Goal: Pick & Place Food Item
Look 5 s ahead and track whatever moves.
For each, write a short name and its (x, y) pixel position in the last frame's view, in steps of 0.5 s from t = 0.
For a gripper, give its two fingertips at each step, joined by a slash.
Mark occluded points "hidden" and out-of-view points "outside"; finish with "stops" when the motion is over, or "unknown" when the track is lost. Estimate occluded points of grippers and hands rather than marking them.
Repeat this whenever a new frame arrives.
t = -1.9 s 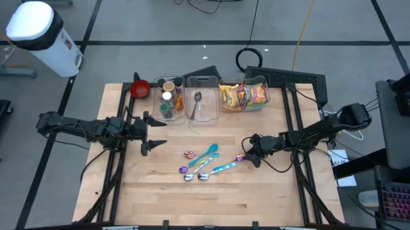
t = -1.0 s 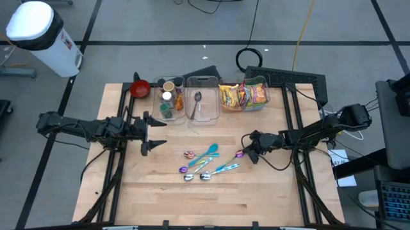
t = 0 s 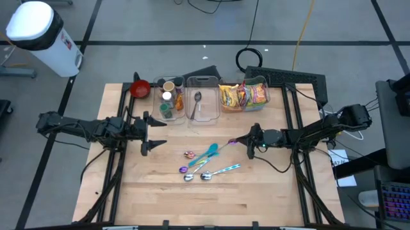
pink spoon with teal handle: (222, 147) (214, 134) (206, 121) (206, 106) (204, 108) (203, 110) (202, 107) stops
robot's right gripper: (236, 140)/(236, 140) (234, 137)/(234, 137) (221, 119)/(221, 118) (219, 92)/(219, 92) (213, 101)/(213, 101) (211, 102)/(211, 97) (209, 107)/(211, 97) (210, 136)/(210, 125) (217, 168)/(215, 157) (224, 176)/(222, 167) (229, 171)/(228, 167)

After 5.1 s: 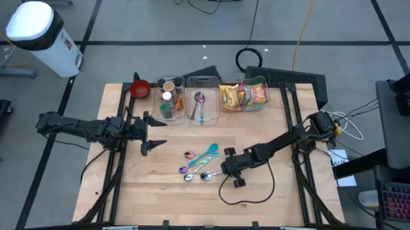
silver spoon with blue patterned handle: (220, 172) (221, 157) (224, 132) (230, 105) (232, 102) (230, 105) (228, 109) (228, 109) (228, 109) (224, 108) (217, 108)
robot's left gripper: (168, 125)/(167, 141) (168, 125)/(167, 141) (168, 125)/(167, 141) (159, 112)/(157, 129) (167, 97)/(173, 111) (204, 92)/(213, 105) (212, 93)/(222, 106) (213, 96)/(220, 106) (217, 100)/(217, 101) (208, 89)/(208, 89) (203, 87)/(203, 87)
robot's right gripper: (229, 170)/(229, 168) (228, 163)/(227, 162) (226, 135)/(227, 134) (234, 107)/(234, 107) (234, 103)/(234, 102) (232, 111)/(232, 110) (231, 112)/(232, 111) (231, 111)/(231, 111) (231, 111)/(231, 111) (229, 113)/(233, 108) (229, 117)/(234, 110)

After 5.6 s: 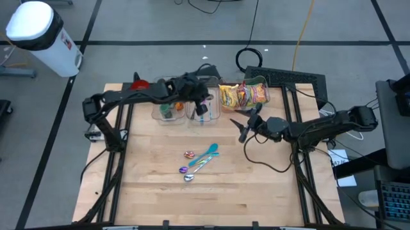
robot's left gripper: (209, 94)/(209, 94) (205, 96)/(205, 96) (203, 95)/(203, 96) (203, 95)/(203, 95) (201, 91)/(203, 94) (197, 85)/(202, 94) (202, 110)/(206, 119) (200, 143)/(200, 153) (183, 150)/(189, 157) (179, 150)/(185, 154) (184, 153)/(190, 157)
robot's right gripper: (230, 118)/(235, 111) (230, 118)/(235, 111) (230, 118)/(235, 111) (230, 118)/(235, 111) (230, 118)/(235, 111) (230, 118)/(235, 111) (228, 126)/(231, 118) (226, 132)/(228, 125) stops

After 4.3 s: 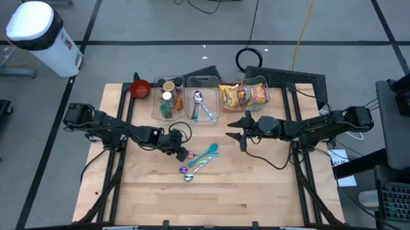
copper spoon with teal handle: (201, 155) (201, 155) (202, 152) (203, 149) (206, 146) (214, 141) (216, 133) (217, 132) stops
teal silicone spoon: (204, 154) (204, 154) (203, 151) (201, 149) (202, 150) (212, 164) (213, 167) stops
robot's left gripper: (181, 150)/(187, 155) (182, 152)/(189, 156) (185, 154)/(188, 157) (189, 154)/(189, 154) (194, 142)/(194, 142) (200, 136)/(200, 136) (204, 128)/(204, 128) (203, 126)/(203, 126) (203, 127)/(203, 127) (208, 125)/(208, 125) (216, 123)/(216, 123)
robot's right gripper: (225, 133)/(227, 125) (225, 132)/(227, 125) (225, 132)/(227, 125) (225, 132)/(227, 125) (225, 132)/(227, 125) (225, 132)/(227, 125) (225, 137)/(226, 130) (226, 141)/(226, 133) (226, 137)/(226, 135) (226, 136)/(226, 136) (221, 136)/(221, 136)

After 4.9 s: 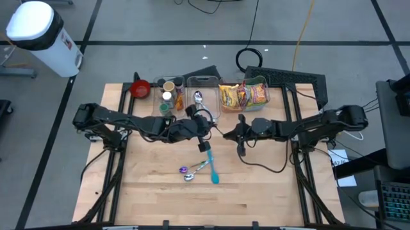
pink spoon with teal handle: (197, 107) (197, 107) (197, 107) hidden (197, 107) (199, 110) (200, 116) (200, 118) (200, 117) (198, 111) (197, 111)
silver spoon with blue patterned handle: (204, 107) (204, 107) (204, 107) (204, 107) (204, 107) (206, 110) (207, 115) (207, 117) (207, 116) (205, 111) (205, 111)
copper spoon with teal handle: (218, 130) (216, 130) (215, 131) (212, 118) (209, 100) (212, 102) (215, 109) (215, 113) (215, 112) (213, 107) (212, 108)
clear plastic cutlery container: (203, 100) (203, 100) (203, 100) (203, 100) (203, 100) (205, 102) (206, 107) (206, 109) (206, 109) (204, 104) (204, 104)
robot's left gripper: (215, 123)/(216, 123) (216, 123)/(216, 124) (217, 124)/(217, 125) (212, 112)/(212, 112) (207, 87)/(207, 87) (213, 90)/(213, 91) (212, 89)/(213, 92) (208, 90)/(212, 98) (213, 127)/(214, 136) (202, 116)/(206, 124) (198, 113)/(202, 121)
robot's right gripper: (223, 136)/(223, 136) (215, 137)/(215, 137) (214, 137)/(214, 136) (218, 139)/(218, 132) (224, 139)/(224, 130) stops

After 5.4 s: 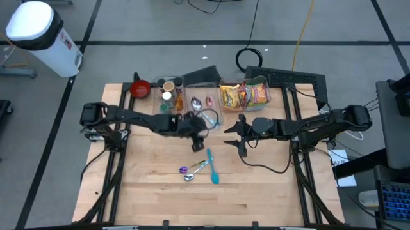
teal silicone spoon: (213, 167) (213, 167) (213, 167) (213, 167) (213, 167) (213, 167) (214, 166) (216, 163) (213, 165) (208, 158) (203, 149)
robot's left gripper: (203, 127)/(206, 136) (202, 128)/(204, 138) (196, 110)/(201, 119) (198, 112)/(202, 121) (200, 153)/(201, 163) (215, 165)/(211, 175) (214, 160)/(209, 169) (213, 162)/(211, 164) (211, 160)/(210, 161) (203, 151)/(203, 152) (203, 151)/(203, 152)
robot's right gripper: (224, 141)/(224, 132) (224, 141)/(224, 132) (224, 141)/(224, 132) (224, 141)/(224, 132) (224, 141)/(224, 132) (223, 141)/(224, 132) (223, 141)/(224, 132) (223, 141)/(224, 132) (224, 140)/(225, 131) (228, 134)/(229, 125) (213, 149)/(212, 138)

